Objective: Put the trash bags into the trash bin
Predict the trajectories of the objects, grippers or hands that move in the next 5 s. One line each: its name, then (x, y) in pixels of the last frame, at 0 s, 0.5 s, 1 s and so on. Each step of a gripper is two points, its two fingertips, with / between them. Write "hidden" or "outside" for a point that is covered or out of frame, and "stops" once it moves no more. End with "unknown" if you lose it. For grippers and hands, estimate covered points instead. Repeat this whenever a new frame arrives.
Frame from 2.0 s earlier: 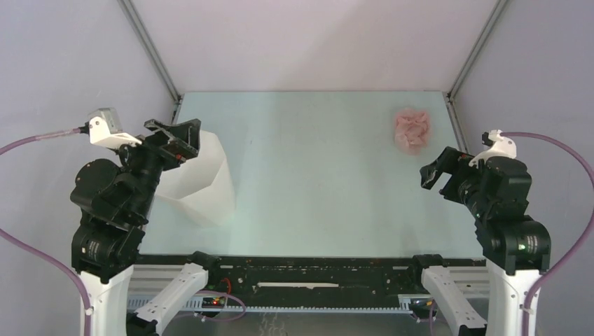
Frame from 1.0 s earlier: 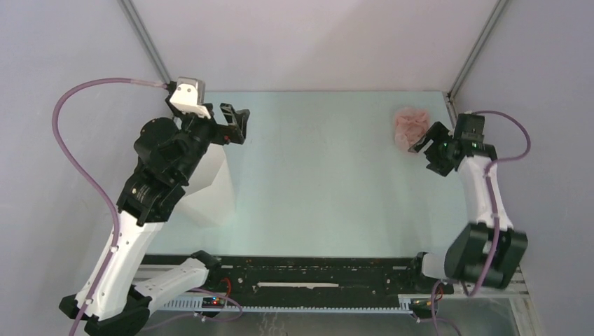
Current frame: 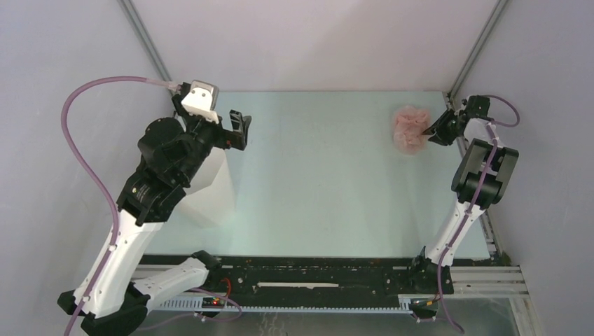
pink plastic trash bag: (410, 129) (397, 134) (375, 158) (350, 183) (341, 191) (338, 190) (333, 182) (332, 196) (328, 200) (311, 199) (312, 199)
robot's left gripper: (215, 106)/(249, 116) (226, 99)/(258, 103) (292, 142)/(311, 141) (321, 161)/(342, 161) (335, 182)/(351, 184) (343, 188)/(343, 188) (335, 173)/(335, 173) (335, 181)/(335, 181) (330, 181)/(330, 181) (314, 182)/(314, 182) (315, 180)/(315, 180)
robot's right gripper: (425, 133)/(430, 139) (415, 137)/(415, 137) (363, 169)/(363, 169) (353, 172)/(353, 172) (343, 175)/(343, 175) (343, 176)/(344, 177) (361, 195)/(373, 202) (353, 195)/(364, 207) (354, 202)/(354, 203) (346, 214)/(357, 222) (331, 219)/(342, 229)

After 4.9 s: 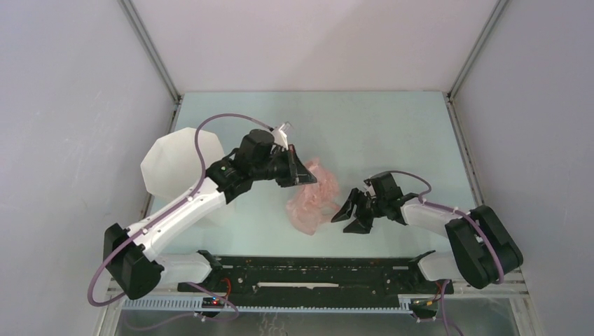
pink plastic trash bag: (313, 199) (308, 199) (310, 201) (312, 202) (314, 205) (317, 206) (319, 201) (326, 170) (329, 127) (335, 69) (332, 111)
robot's left gripper: (316, 180)/(316, 180) (313, 180)/(313, 180) (311, 179)/(311, 179) (311, 182)/(311, 182) (312, 183)/(312, 183) (314, 185)/(314, 185) (315, 186)/(315, 186) (306, 179)/(306, 179) (282, 152)/(282, 152) (296, 124)/(296, 124) (277, 120)/(277, 120)
robot's right gripper: (332, 220)/(343, 230) (326, 214)/(337, 225) (329, 209)/(340, 220) (330, 201)/(341, 211) (321, 219)/(333, 227) (334, 220)/(348, 227) (334, 222)/(348, 229) (358, 204)/(358, 204) (378, 152)/(378, 152) (370, 145)/(370, 145) (385, 137)/(385, 137)

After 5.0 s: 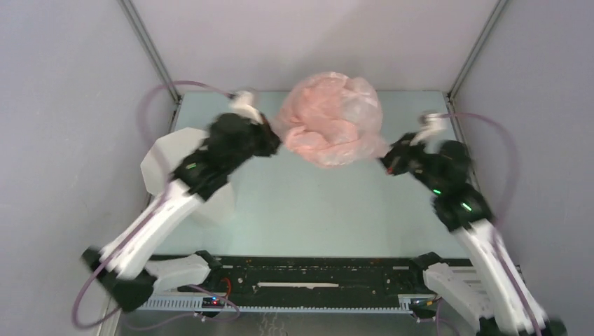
pink plastic trash bag: (331, 121) (339, 122) (358, 153) (337, 86) (340, 97) (337, 159) (349, 177) (346, 160) (346, 164) (345, 171) (344, 169)
robot's left gripper: (285, 135)/(285, 135) (292, 64)/(292, 64) (310, 184)/(310, 184) (295, 43)/(295, 43) (299, 191)/(299, 191) (279, 43)/(279, 43) (305, 201)/(305, 201) (308, 153)/(308, 153) (308, 164)/(308, 164) (311, 167)/(311, 167) (312, 153)/(312, 153)
robot's right gripper: (373, 149)/(373, 149) (395, 95)/(395, 95) (365, 209)/(365, 209) (393, 84)/(393, 84) (355, 220)/(355, 220) (398, 90)/(398, 90) (368, 209)/(368, 209) (378, 189)/(379, 189) (384, 181)/(405, 192) (378, 190)/(405, 194) (364, 198)/(391, 200)

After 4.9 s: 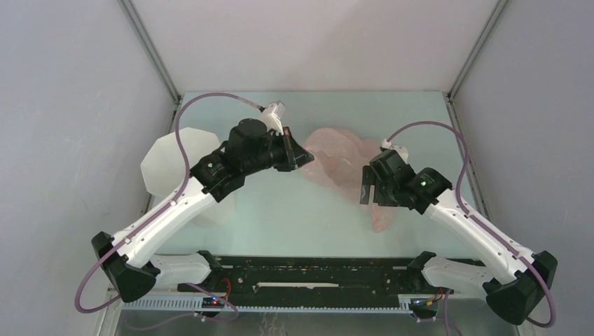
pink plastic trash bag: (346, 169) (327, 171) (321, 172) (321, 173) (327, 180) (332, 185) (335, 186) (333, 183) (337, 178) (335, 184) (335, 187)
robot's left gripper: (312, 157)/(312, 157) (309, 140)/(309, 140) (308, 141)/(308, 141) (308, 142)/(308, 142) (302, 161)/(302, 161) (282, 193)/(288, 192) (265, 202)/(286, 201) (291, 182)/(291, 182) (331, 171)/(331, 171) (337, 168)/(337, 168) (336, 170)/(336, 170)
robot's right gripper: (365, 198)/(392, 199) (367, 203)/(392, 206) (363, 207)/(385, 211) (357, 219)/(372, 222) (367, 195)/(367, 195) (370, 182)/(370, 182) (370, 180)/(370, 180) (363, 185)/(363, 185) (330, 187)/(337, 185) (324, 188)/(339, 183) (326, 184)/(342, 180)

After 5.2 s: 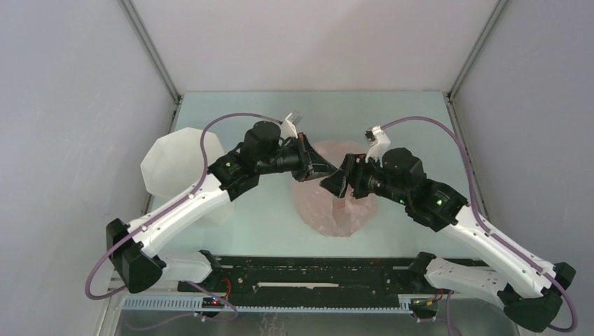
pink plastic trash bag: (335, 188) (333, 190) (347, 190) (364, 191) (381, 197) (392, 194) (415, 176) (419, 111) (287, 82) (316, 134) (313, 143)
white faceted trash bin: (189, 174) (189, 174) (189, 174) (192, 176) (217, 181) (282, 174) (295, 174) stops
robot's left gripper: (337, 171)/(337, 171) (315, 173)/(329, 167) (221, 160)/(245, 156) (222, 164)/(231, 163) (256, 162)/(256, 162) (326, 163)/(326, 163) (324, 147)/(347, 153) (225, 135)/(250, 141) (185, 145)/(205, 143) (192, 121)/(216, 117) (281, 134)/(309, 138)
robot's right gripper: (322, 183)/(339, 180) (326, 183)/(326, 183) (356, 179)/(356, 179) (372, 184)/(372, 184) (381, 185)/(381, 185) (401, 178)/(401, 178) (433, 158)/(433, 158) (356, 70)/(356, 70) (311, 64)/(311, 64) (353, 107)/(353, 107) (342, 123)/(342, 123)

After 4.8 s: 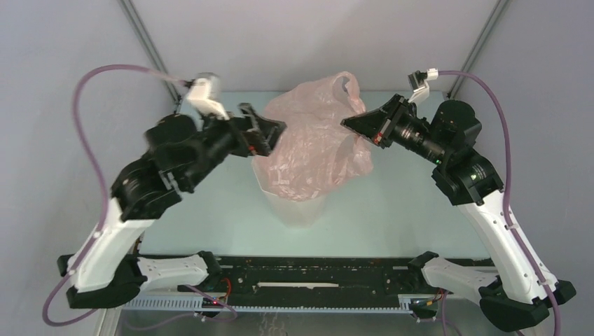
pink plastic trash bag: (313, 139) (313, 151) (305, 155) (307, 159) (303, 165) (298, 163) (298, 162) (297, 163) stops
robot's left gripper: (254, 120)/(284, 122) (290, 167)/(312, 172) (249, 155)/(274, 159) (258, 116)/(277, 105) (294, 132)/(302, 130) (273, 155)/(289, 155) (266, 159)/(280, 163) (274, 168)/(293, 169) (281, 140)/(296, 134) (297, 134)/(300, 131) (278, 152)/(278, 152)
robot's right gripper: (343, 121)/(343, 121) (331, 132)/(331, 132) (315, 150)/(315, 150) (317, 174)/(317, 174) (312, 172)/(312, 172) (305, 146)/(305, 146) (304, 148)/(304, 148) (298, 154)/(298, 154) (295, 158)/(295, 158) (294, 162)/(296, 161) (311, 154)/(325, 152)

